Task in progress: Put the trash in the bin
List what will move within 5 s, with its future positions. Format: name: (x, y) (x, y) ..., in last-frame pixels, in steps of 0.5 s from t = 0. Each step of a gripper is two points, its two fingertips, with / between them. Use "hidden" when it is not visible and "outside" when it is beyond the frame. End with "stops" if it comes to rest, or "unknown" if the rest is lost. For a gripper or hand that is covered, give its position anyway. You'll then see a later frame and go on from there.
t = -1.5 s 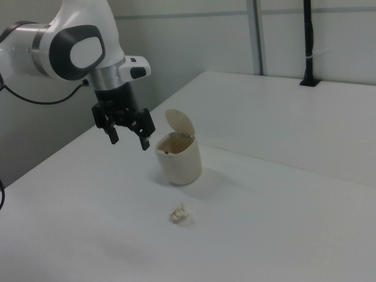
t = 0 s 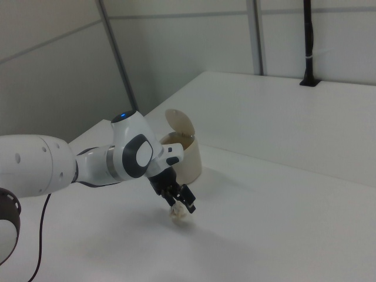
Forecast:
crumpled white paper ball: (179, 213) (176, 208) (172, 204) (171, 189) (172, 163) (173, 142) hidden hidden hidden hidden hidden
gripper: (193, 211)/(174, 204) (184, 221)/(166, 216) (181, 214)/(172, 211) (175, 184)/(169, 182) (170, 150)/(164, 147) (178, 152)/(171, 147) (177, 145)/(164, 135) (162, 153)/(142, 146) (176, 163)/(150, 158) (186, 166)/(159, 161) (187, 168)/(160, 163)

